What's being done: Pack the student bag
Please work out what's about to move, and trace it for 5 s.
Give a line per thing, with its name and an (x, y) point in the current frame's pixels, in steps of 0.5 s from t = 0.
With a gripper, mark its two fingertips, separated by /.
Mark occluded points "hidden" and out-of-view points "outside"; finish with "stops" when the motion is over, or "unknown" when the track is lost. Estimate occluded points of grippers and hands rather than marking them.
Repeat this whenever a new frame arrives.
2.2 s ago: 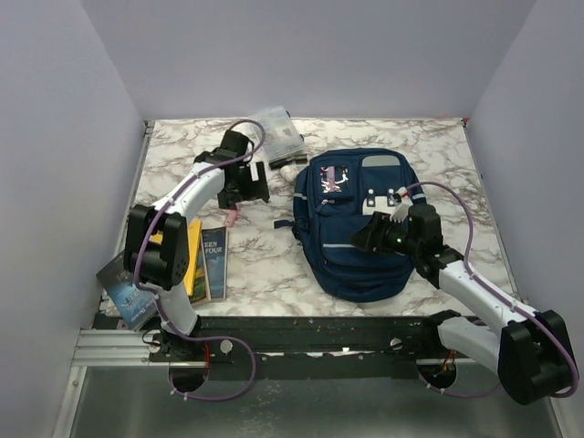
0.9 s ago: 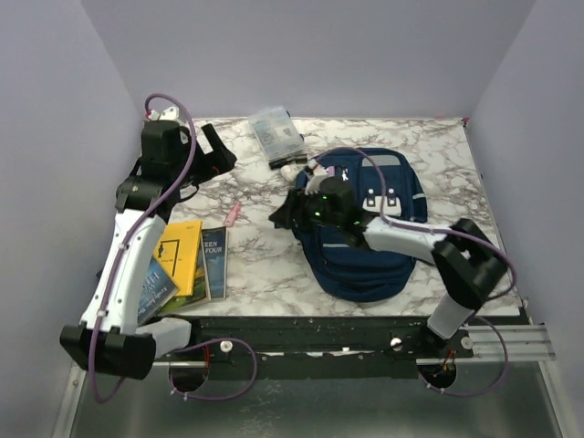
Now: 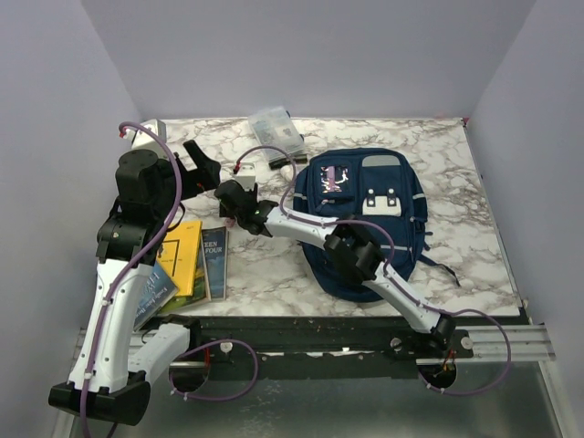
pink highlighter: (233, 215) hidden hidden (271, 253) hidden hidden hidden (286, 236) (284, 224) hidden (299, 220)
robot's left gripper: (183, 173)/(216, 163) (182, 173)/(215, 163) (192, 175)/(224, 165) (231, 191)/(253, 178) (254, 208)/(266, 188) (255, 207)/(266, 186) (263, 221)/(272, 199) (275, 225)/(283, 208) (286, 218)/(288, 214) (291, 211)/(293, 209) (304, 213)/(305, 212)
robot's right gripper: (224, 207)/(241, 206) (235, 215)/(243, 214) (256, 234)/(259, 233) (265, 243)/(265, 243) (267, 250)/(281, 243) (277, 261)/(290, 253) (285, 258)/(291, 255) (291, 238)/(297, 236) (283, 228)/(288, 227) (283, 232)/(303, 232) (296, 236)/(300, 239)

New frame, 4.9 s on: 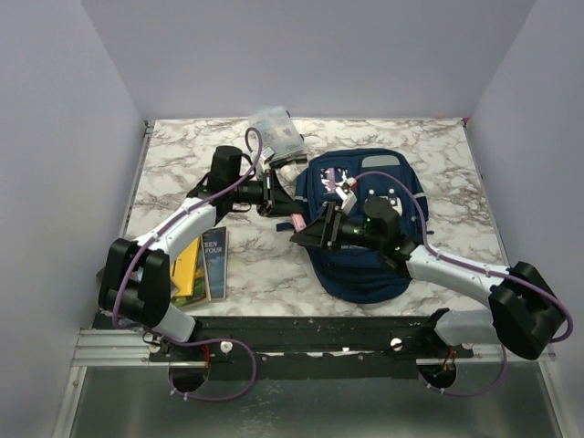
pink highlighter: (297, 220) (303, 222) (306, 223) (321, 216) (339, 212) (340, 208) (339, 197) (340, 193) (340, 190) stops
robot's left gripper: (301, 211)/(302, 210) (309, 211)/(310, 211) (313, 215)/(314, 215) (307, 214)/(313, 210) (287, 209)/(302, 203) (286, 211)/(302, 205) (287, 211)/(302, 205) (289, 212)/(304, 207) (289, 213)/(305, 207) (289, 213)/(305, 208) (292, 218)/(305, 211)
robot's right gripper: (293, 238)/(299, 242) (305, 236)/(306, 239) (306, 235)/(306, 236) (319, 232)/(319, 232) (343, 229)/(344, 229) (338, 224)/(338, 224) (337, 200)/(343, 205) (346, 205)/(352, 208) (344, 207)/(344, 207) (343, 200)/(343, 200) (350, 215)/(353, 216)

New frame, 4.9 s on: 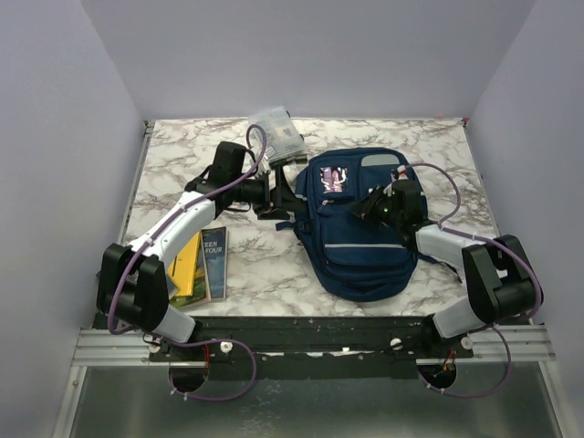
navy blue backpack: (359, 224) (359, 224) (359, 224) (360, 224) (364, 227) (368, 233) (369, 236) stops
pink highlighter: (340, 186) (340, 186) (340, 186) (341, 186) (342, 190) (344, 197) (345, 200) hidden hidden hidden hidden
robot's left gripper: (291, 216)/(305, 209) (290, 206)/(307, 201) (313, 192)/(322, 188) (315, 189)/(325, 185) (325, 195)/(325, 195) (326, 203)/(326, 203) (326, 206)/(326, 206) stops
robot's right gripper: (350, 208)/(352, 210) (351, 225)/(358, 227) (349, 238)/(356, 240) (349, 239)/(356, 240) (346, 239)/(358, 242) (349, 227)/(371, 234) (349, 225)/(373, 233) (328, 222)/(353, 224) (329, 219)/(338, 220) (331, 224)/(334, 224) (336, 223)/(336, 223)

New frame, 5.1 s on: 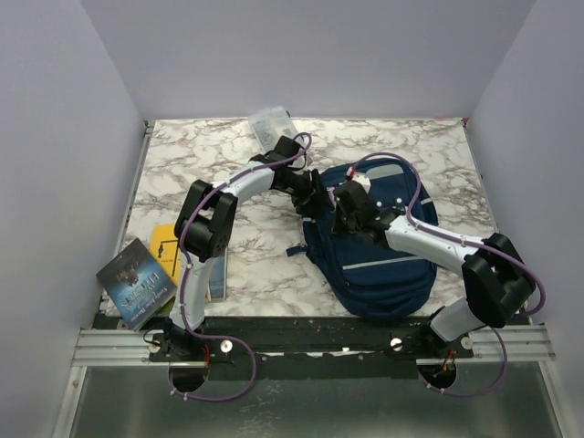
navy blue backpack: (370, 237) (372, 239) (374, 241) (376, 243) (377, 245) (377, 245) (376, 245) (368, 238) (361, 232) stops
pink highlighter: hidden (345, 203) (346, 205) (347, 206) (348, 208) (349, 208) (349, 208) (346, 199) (343, 192) stops
robot's left gripper: (322, 216)/(333, 208) (330, 217)/(330, 217) (330, 219)/(330, 219) (331, 219)/(331, 219) (325, 219)/(330, 216) (322, 220)/(332, 214) (322, 220)/(335, 211) (309, 191)/(332, 183) (299, 173)/(326, 173) (272, 198)/(300, 196) (286, 261)/(304, 253)
robot's right gripper: (335, 223)/(335, 223) (342, 223)/(342, 223) (371, 221)/(371, 221) (374, 220)/(374, 220) (378, 224)/(382, 226) (377, 226)/(388, 229) (345, 244)/(361, 246) (318, 242)/(334, 249) (308, 214)/(329, 222) (338, 244)/(364, 247) (361, 244)/(390, 256)

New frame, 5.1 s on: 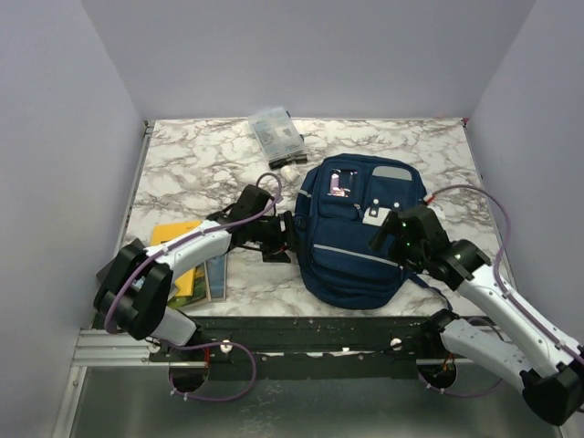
robot's left gripper: (292, 260)/(308, 252) (308, 261)/(310, 260) (308, 261)/(309, 260) (307, 262)/(307, 262) (307, 262)/(307, 262) (294, 246)/(313, 244) (316, 237)/(333, 242) (342, 254)/(363, 273) (339, 250)/(364, 266) (355, 255)/(355, 255) (348, 244)/(348, 244)
robot's right gripper: (372, 242)/(400, 257) (408, 243)/(426, 265) (377, 243)/(397, 257) (368, 260)/(392, 275) (374, 269)/(387, 278) (382, 245)/(382, 245) (381, 243)/(381, 243) (377, 242)/(377, 242) (371, 243)/(371, 243) (369, 238)/(372, 242) (394, 235)/(420, 252)

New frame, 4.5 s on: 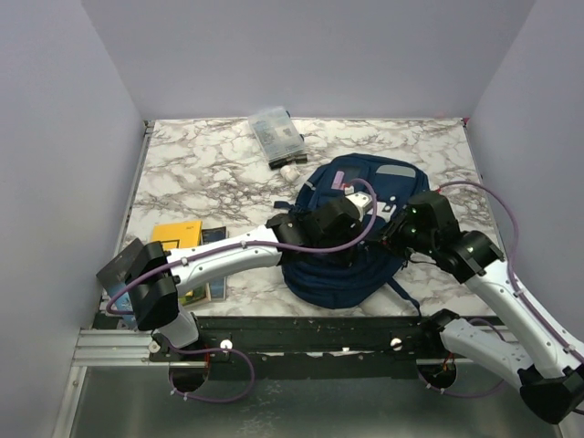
navy blue backpack: (353, 231) (350, 231) (348, 232) (346, 234) (344, 235) (342, 236) (342, 236) (342, 237) (341, 237) (345, 235) (353, 229)
robot's left gripper: (354, 255)/(354, 255) (348, 244)/(348, 244) (347, 241)/(347, 241) (346, 238)/(346, 238) (338, 233)/(338, 233) (337, 235)/(337, 235) (336, 235)/(336, 235) (337, 235)/(337, 235) (336, 234)/(336, 234) (341, 234)/(341, 234) (366, 227)/(366, 227)
robot's right gripper: (369, 237)/(373, 241) (394, 235)/(420, 252) (396, 251)/(413, 264) (382, 246)/(396, 257) (384, 243)/(395, 252) (384, 243)/(395, 255) (388, 242)/(398, 252) (382, 252)/(386, 255) (381, 255)/(382, 255) (382, 267)/(382, 267) (376, 284)/(376, 284)

